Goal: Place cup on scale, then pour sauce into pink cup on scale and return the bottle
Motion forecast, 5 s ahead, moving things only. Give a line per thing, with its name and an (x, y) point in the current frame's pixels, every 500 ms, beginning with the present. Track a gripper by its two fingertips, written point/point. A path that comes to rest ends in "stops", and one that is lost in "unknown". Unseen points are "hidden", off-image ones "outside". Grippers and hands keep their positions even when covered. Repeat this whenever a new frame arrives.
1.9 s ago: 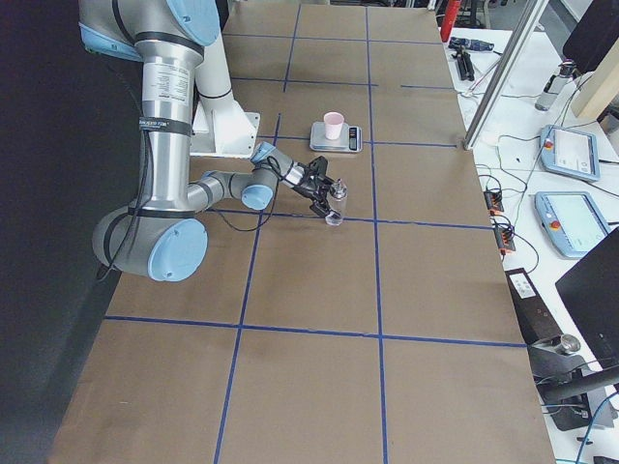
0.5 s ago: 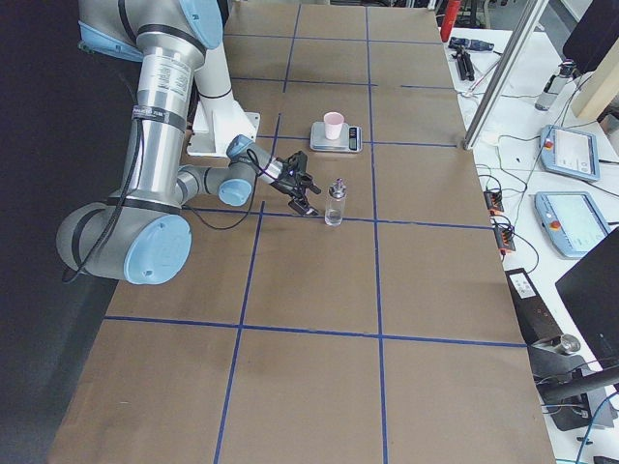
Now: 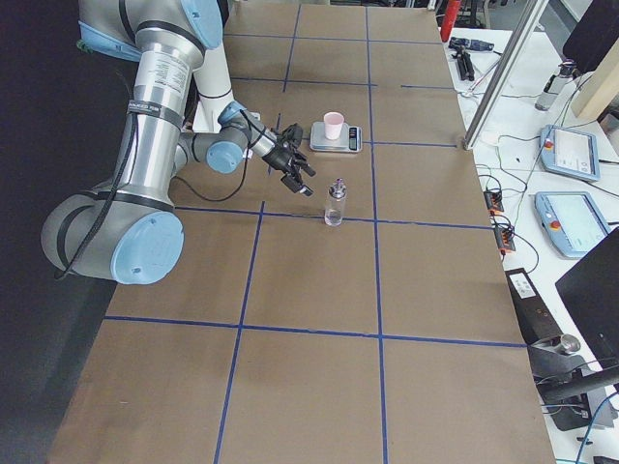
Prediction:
robot's left gripper: outside outside outside outside outside outside outside outside/(350, 0) outside/(344, 1) stops
robot's right gripper: (314, 176)/(311, 194) (318, 154)/(315, 169) (336, 135)/(336, 148) (363, 145)/(369, 159) (384, 181)/(395, 203) (380, 235)/(395, 265) (357, 280)/(369, 313) (349, 312)/(359, 346) (353, 308)/(361, 342) (355, 303)/(363, 337) (359, 295)/(365, 330)

